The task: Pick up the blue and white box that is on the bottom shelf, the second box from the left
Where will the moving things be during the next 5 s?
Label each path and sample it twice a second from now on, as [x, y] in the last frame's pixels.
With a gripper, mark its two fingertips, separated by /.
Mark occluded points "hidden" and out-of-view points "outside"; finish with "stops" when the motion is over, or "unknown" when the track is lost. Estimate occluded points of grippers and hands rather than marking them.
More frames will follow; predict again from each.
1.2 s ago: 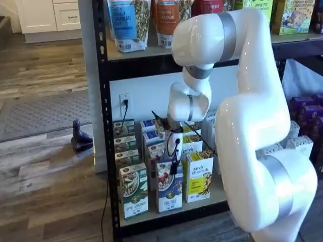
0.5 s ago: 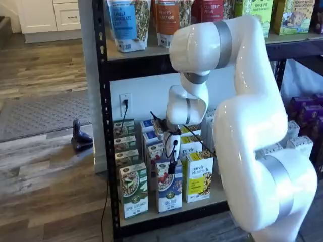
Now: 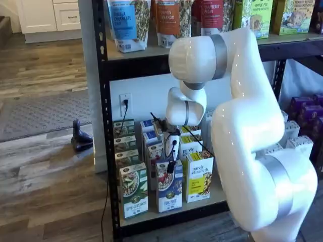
blue and white Flax Plus box: [169, 187] [169, 187] [169, 187] [169, 187] [169, 187] [169, 187] [169, 187] [170, 189] [171, 191] [172, 193] [175, 195]
robot gripper: [170, 173]/[167, 163] [170, 174]/[167, 164] [171, 176]/[167, 166] [172, 179]/[167, 169] [171, 180]/[167, 171] [171, 181]/[168, 173] [171, 181]/[168, 175] [171, 183]/[169, 177] [172, 185]/[169, 179] [173, 187]/[170, 180] [176, 188]/[173, 181]

